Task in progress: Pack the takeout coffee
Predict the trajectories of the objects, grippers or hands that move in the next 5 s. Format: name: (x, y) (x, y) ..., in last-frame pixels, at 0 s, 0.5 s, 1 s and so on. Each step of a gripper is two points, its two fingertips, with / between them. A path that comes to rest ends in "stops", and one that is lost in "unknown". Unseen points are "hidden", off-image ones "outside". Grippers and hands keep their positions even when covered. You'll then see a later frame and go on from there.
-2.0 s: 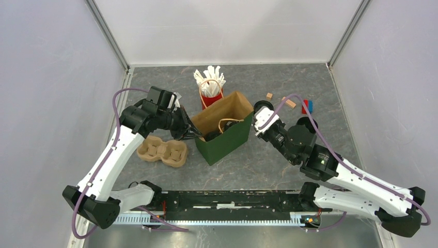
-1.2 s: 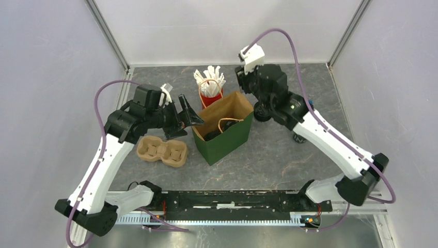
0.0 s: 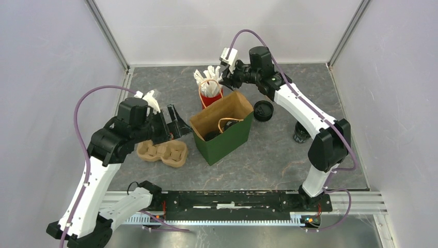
white wrapped straw: (218, 85) (218, 85) (218, 85) (219, 82) (226, 76) (237, 68) (247, 64) (245, 89) (228, 107) (221, 117) (222, 119)
robot's right gripper: (220, 81)/(224, 72) (222, 82)/(225, 73) (222, 82)/(223, 78) (224, 76)/(224, 76) (229, 68)/(229, 68) (235, 65)/(235, 65) (268, 52)/(268, 52) (265, 82)/(265, 82) (244, 96)/(244, 96) (235, 100)/(238, 97) (235, 69)/(239, 66)

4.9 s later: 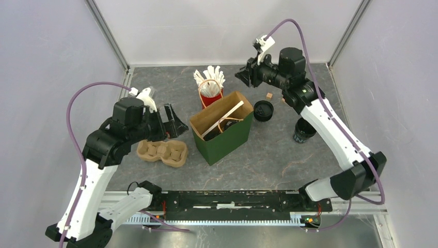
white wrapped straw: (216, 83) (216, 83) (216, 83) (216, 83) (216, 83) (216, 83) (217, 80) (223, 74) (222, 72) (220, 74) (216, 82)
robot's right gripper: (236, 73)/(241, 69) (218, 73)/(223, 68) (216, 81)/(222, 75) (216, 82)/(222, 76) (219, 80)/(219, 79) (218, 76)/(218, 76) (219, 71)/(219, 71) (225, 60)/(225, 60) (236, 51)/(236, 51) (227, 58)/(227, 58) (219, 73)/(219, 73)

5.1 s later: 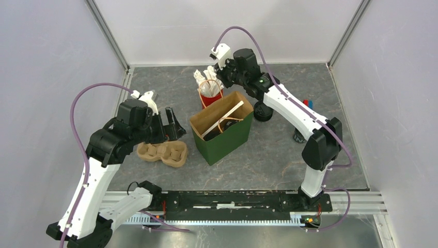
robot's left gripper: (165, 134)/(184, 131) (165, 134)/(184, 131) (164, 134)/(184, 131) (164, 134)/(184, 131) (164, 134)/(183, 131) (164, 134)/(183, 131) (164, 133)/(184, 130) (165, 130)/(185, 127) (175, 83)/(194, 78) (196, 71)/(210, 69) (206, 77)/(218, 75)
robot's right gripper: (217, 75)/(217, 75) (213, 81)/(218, 77) (220, 74)/(225, 70) (215, 77)/(220, 73) (217, 78)/(217, 78) (218, 75)/(218, 75) (220, 73)/(220, 73) (223, 76)/(223, 76) (220, 78)/(220, 78) stops

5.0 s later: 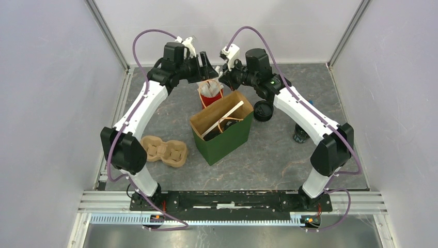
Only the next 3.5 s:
white wrapped straw: (216, 84) (219, 81) (229, 71) (256, 65) (253, 90) (241, 101) (229, 111) (222, 119)
robot's left gripper: (206, 77)/(218, 75) (207, 84)/(217, 82) (207, 83)/(216, 82) (203, 78)/(217, 76) (179, 77)/(198, 74) (167, 97)/(187, 94) (165, 105)/(184, 101) (160, 100)/(180, 97)
robot's right gripper: (219, 79)/(219, 79) (224, 75)/(224, 75) (241, 59)/(241, 59) (275, 61)/(275, 61) (275, 82)/(275, 82) (252, 98)/(252, 98) (234, 107)/(236, 106) (237, 93)/(254, 82)

